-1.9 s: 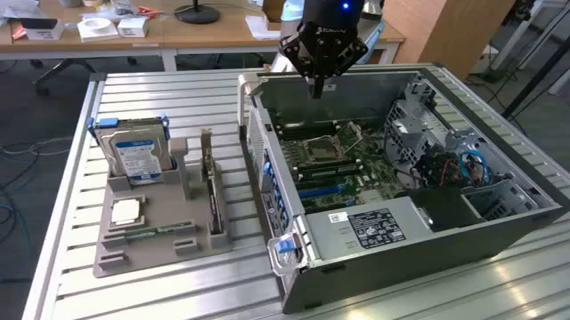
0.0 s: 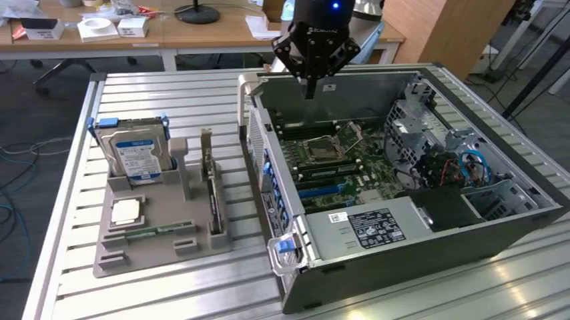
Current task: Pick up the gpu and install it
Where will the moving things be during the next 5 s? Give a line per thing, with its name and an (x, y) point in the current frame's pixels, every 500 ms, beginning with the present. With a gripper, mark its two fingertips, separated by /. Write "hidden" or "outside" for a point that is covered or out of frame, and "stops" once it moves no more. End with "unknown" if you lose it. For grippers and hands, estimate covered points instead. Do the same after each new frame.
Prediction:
gripper: (304, 96)/(304, 96) (284, 99)/(284, 99) (273, 102)/(273, 102) (266, 107)/(266, 107) (256, 113)/(256, 113) (244, 119)/(243, 119) (228, 124)/(228, 124) (215, 129)/(215, 129) (214, 129)/(214, 129) (212, 129)/(212, 129) (209, 130)/(209, 130)

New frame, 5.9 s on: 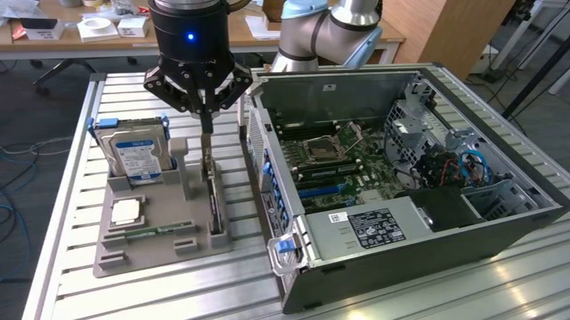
gripper: (209, 129)/(209, 129) (209, 129)/(209, 129) (209, 129)/(209, 129) (211, 129)/(206, 130) (218, 129)/(199, 130) (224, 127)/(193, 130) (224, 127)/(193, 129) (223, 130)/(193, 132) (223, 133)/(193, 136) (223, 138)/(192, 140) (222, 144)/(191, 146)

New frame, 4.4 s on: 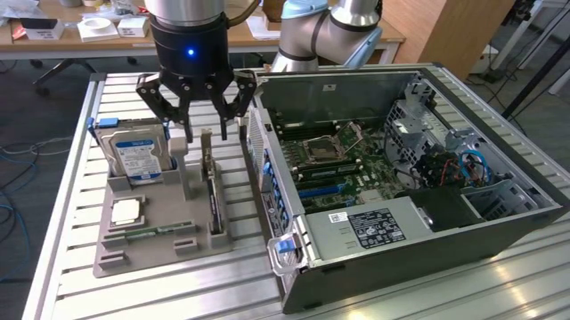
gripper: (223, 137)/(193, 139) (222, 142)/(191, 145) (223, 150)/(192, 153) (223, 157)/(193, 159) (224, 161)/(194, 164) (226, 165)/(197, 168) (227, 169)/(198, 172) (228, 173)/(199, 175) (228, 176)/(200, 179) (228, 180)/(200, 183) (228, 183)/(201, 186)

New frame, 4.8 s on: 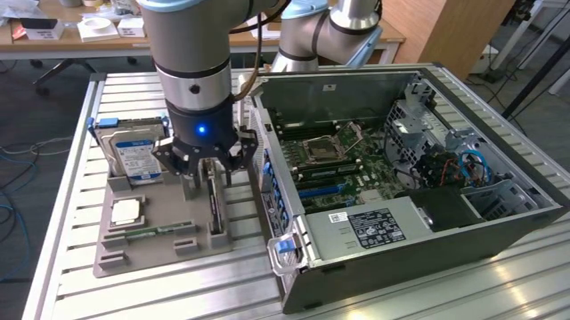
gripper: (228, 182)/(201, 185) (229, 185)/(201, 188) (229, 188)/(202, 191) (229, 188)/(202, 191) (229, 191)/(203, 194) stops

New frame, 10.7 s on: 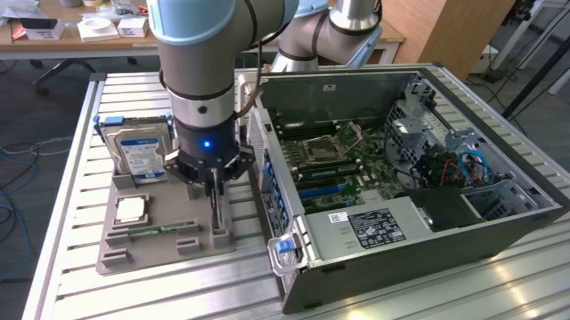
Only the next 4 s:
graphics card: (215, 185) (214, 177) (213, 168) (213, 159) (212, 149) (218, 140) (225, 131) (236, 122) (252, 115)
gripper: (221, 190)/(210, 191) (220, 181)/(209, 182) (219, 173)/(208, 174) (218, 163)/(207, 164) (218, 153)/(206, 154) (220, 142)/(208, 143) (228, 129)/(216, 130) (242, 120)/(229, 121) (256, 113)/(244, 113)

